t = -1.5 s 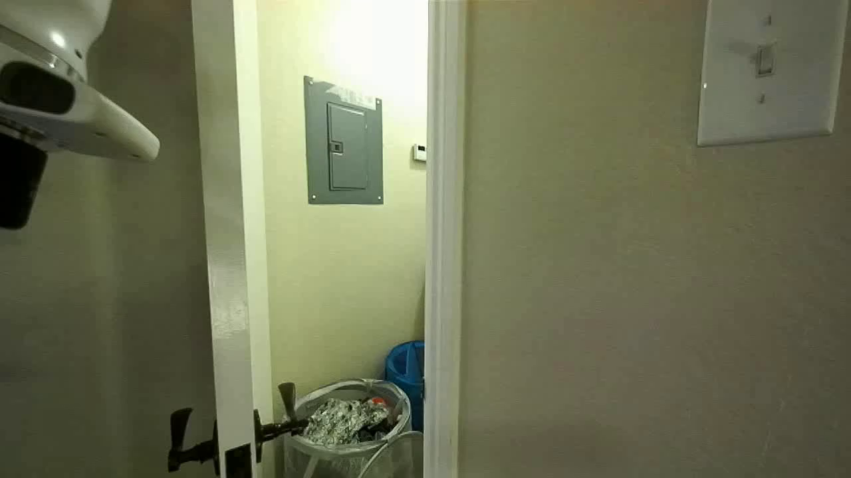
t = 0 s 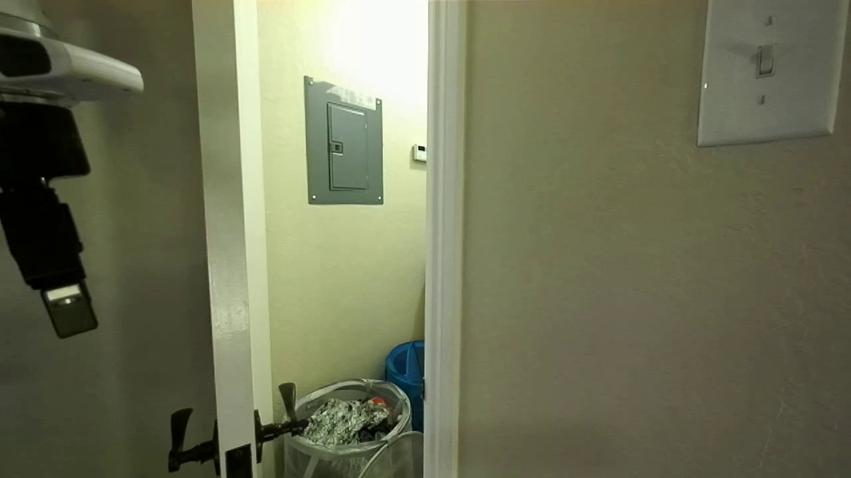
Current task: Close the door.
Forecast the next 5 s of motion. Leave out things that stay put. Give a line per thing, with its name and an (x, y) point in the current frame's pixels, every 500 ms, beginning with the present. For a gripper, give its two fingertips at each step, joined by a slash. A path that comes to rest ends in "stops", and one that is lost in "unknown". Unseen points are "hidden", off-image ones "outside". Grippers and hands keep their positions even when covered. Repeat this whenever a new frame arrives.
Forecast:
white panel door with dark lever handle: (231, 239) (232, 239) (233, 239) (245, 239) (277, 239) (300, 239) (317, 239) (324, 239) stops
black two-finger gripper: (77, 331)/(72, 316) (122, 295)/(117, 283) (168, 259)/(162, 250) (217, 237)/(211, 230) (282, 243)/(274, 236) (334, 245)/(325, 238) (373, 244)/(363, 237) (397, 243)/(385, 236) (395, 249)/(381, 243) (349, 292)/(326, 285) (281, 307)/(241, 293)

